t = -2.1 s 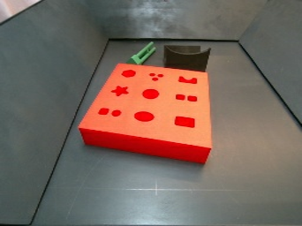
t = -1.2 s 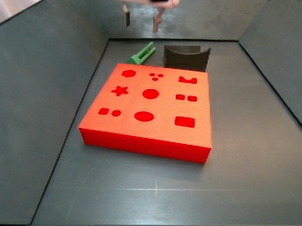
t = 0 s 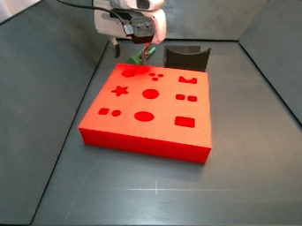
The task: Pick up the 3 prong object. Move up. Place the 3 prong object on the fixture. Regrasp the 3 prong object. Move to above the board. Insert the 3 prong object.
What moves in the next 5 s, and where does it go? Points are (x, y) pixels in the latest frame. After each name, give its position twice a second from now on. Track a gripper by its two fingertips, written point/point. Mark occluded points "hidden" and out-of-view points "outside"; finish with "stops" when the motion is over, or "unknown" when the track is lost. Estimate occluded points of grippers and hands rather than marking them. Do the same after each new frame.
green three-prong object: (140, 55) (140, 55) (140, 55) (138, 55) (138, 54) (139, 53) (137, 49) (137, 36) (135, 18) (141, 10) (152, 11)
gripper: (144, 63)/(120, 58) (145, 68)/(121, 65) (147, 66)/(123, 63) (141, 62)/(131, 61) (143, 61)/(132, 60) (142, 59)/(131, 58) (141, 53)/(130, 52) (142, 39)/(130, 38) (141, 20)/(129, 19) (142, 4)/(129, 4) (157, 12)/(142, 13)

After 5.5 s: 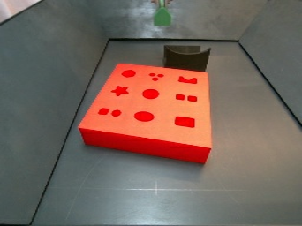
green three-prong object: (162, 12) (176, 11) (189, 11) (193, 12) (192, 15) (189, 31) (189, 45) (189, 45) (188, 49) stops
gripper: (171, 14)/(156, 15) (184, 11)/(168, 13) (200, 10)/(184, 11) (203, 10)/(187, 10) (203, 9)/(187, 9) (199, 30)/(184, 30) (197, 46)/(183, 45) (197, 46)/(183, 45) (209, 34)/(177, 33) (215, 7)/(180, 5) outside

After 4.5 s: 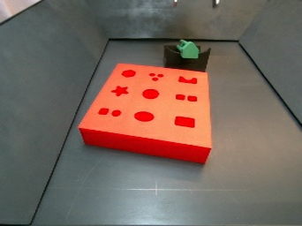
gripper: (215, 7)/(180, 5) outside outside outside outside outside outside outside (213, 3)/(179, 2) (208, 28)/(176, 28) (205, 47)/(175, 47)

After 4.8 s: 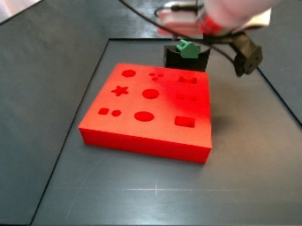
green three-prong object: (188, 49) (190, 49) (197, 29) (203, 5) hidden hidden (143, 1) (143, 3) (141, 5) (151, 7) (168, 8)
gripper: (206, 41)/(176, 41) (197, 52)/(184, 52) (203, 33)/(189, 33) (211, 7)/(195, 7) outside outside outside outside outside outside outside

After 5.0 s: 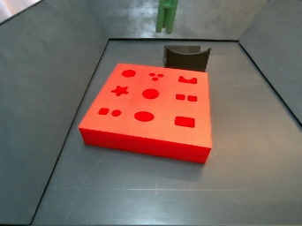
green three-prong object: (168, 8) (174, 15) (178, 14) (179, 14) (180, 13) (177, 16) (170, 24) (163, 32) (163, 36) (160, 43) (157, 50)
gripper: outside outside outside outside outside outside (186, 8)/(174, 9) (172, 22)/(160, 26) (171, 26)/(160, 30) (168, 30)/(157, 35) (163, 44)/(153, 50)

